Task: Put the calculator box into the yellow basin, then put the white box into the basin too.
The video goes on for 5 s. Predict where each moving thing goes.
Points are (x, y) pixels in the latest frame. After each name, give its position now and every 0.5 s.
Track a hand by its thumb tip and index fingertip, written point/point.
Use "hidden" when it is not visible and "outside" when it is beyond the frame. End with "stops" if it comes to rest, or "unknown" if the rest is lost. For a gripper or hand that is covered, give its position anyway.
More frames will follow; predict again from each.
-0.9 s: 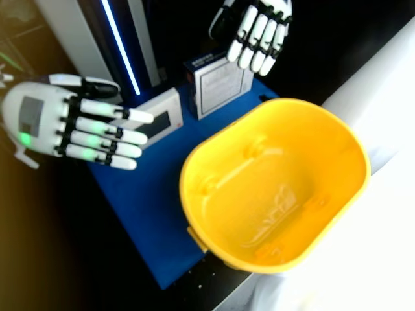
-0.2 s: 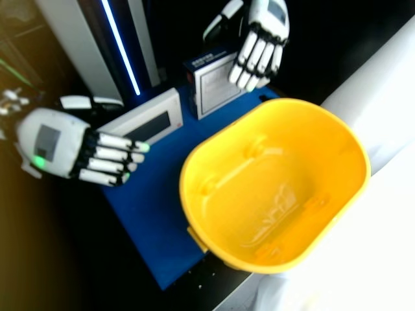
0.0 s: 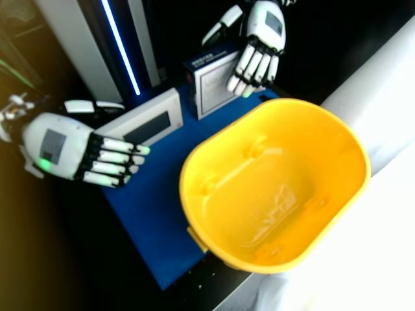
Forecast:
calculator box: (220, 82) (222, 83) (222, 71) (231, 40) (246, 12) (270, 53) (286, 120) (284, 155) (278, 181) (271, 207) (270, 213)
white box with gray panel: (140, 126) (138, 128) (143, 121) (145, 125) (146, 128) (150, 132) (153, 131) (153, 121) (153, 108) (154, 95) (145, 70)
left robot hand: (124, 108)/(149, 150) (115, 126)/(141, 147) (117, 122)/(146, 139) (118, 127)/(146, 144) (119, 129)/(147, 147) (124, 131)/(151, 149) (127, 131)/(155, 148) (126, 122)/(156, 138) (123, 111)/(156, 126) (120, 99)/(156, 114) (107, 69)/(145, 84)
right robot hand: (202, 45)/(230, 89) (214, 51)/(224, 87) (226, 40)/(230, 68) (238, 11)/(247, 24) outside (282, 23)/(302, 32) (290, 68)/(311, 103) outside outside outside outside

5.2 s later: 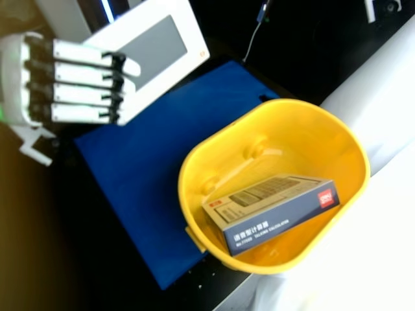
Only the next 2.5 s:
white box with gray panel: (141, 58) (137, 67) (133, 89) (220, 81) (251, 109) (269, 125)
left robot hand: (101, 55)/(139, 70) (90, 64)/(132, 81) (81, 87)/(126, 106) (169, 87)/(217, 100) (213, 104)/(260, 115) (240, 113)/(285, 123)

